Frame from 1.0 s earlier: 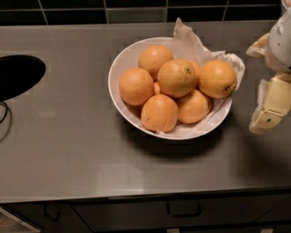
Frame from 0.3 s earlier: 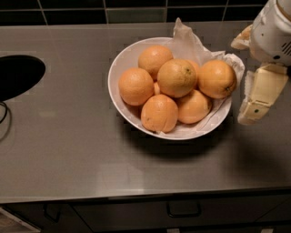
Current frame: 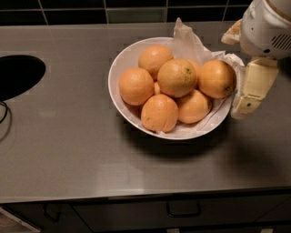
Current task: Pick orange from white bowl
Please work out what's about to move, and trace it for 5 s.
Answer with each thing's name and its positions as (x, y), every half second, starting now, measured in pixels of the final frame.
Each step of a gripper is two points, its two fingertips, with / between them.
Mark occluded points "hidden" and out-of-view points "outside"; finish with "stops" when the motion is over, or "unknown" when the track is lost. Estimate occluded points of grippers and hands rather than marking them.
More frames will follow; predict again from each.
robot gripper: (224, 40)/(236, 116) (218, 38)/(232, 110) (209, 39)/(226, 103) (206, 42)/(224, 103) (206, 44)/(223, 103) (206, 46)/(223, 102) (207, 49)/(223, 104) (208, 53)/(224, 106) (209, 56)/(224, 107) (207, 57)/(221, 107) (205, 57)/(219, 107)

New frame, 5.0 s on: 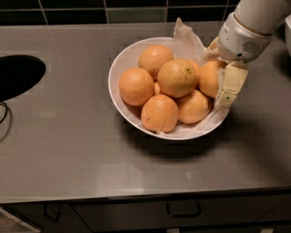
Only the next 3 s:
orange: (217, 79) (217, 79) (217, 79) (217, 78) (215, 77) (213, 68) (217, 58)
robot gripper: (205, 57)/(219, 107) (204, 60)/(217, 107) (204, 64)/(213, 103) (203, 65)/(212, 99) (201, 63)/(210, 97) (200, 52)/(209, 90) (203, 43)/(213, 83)

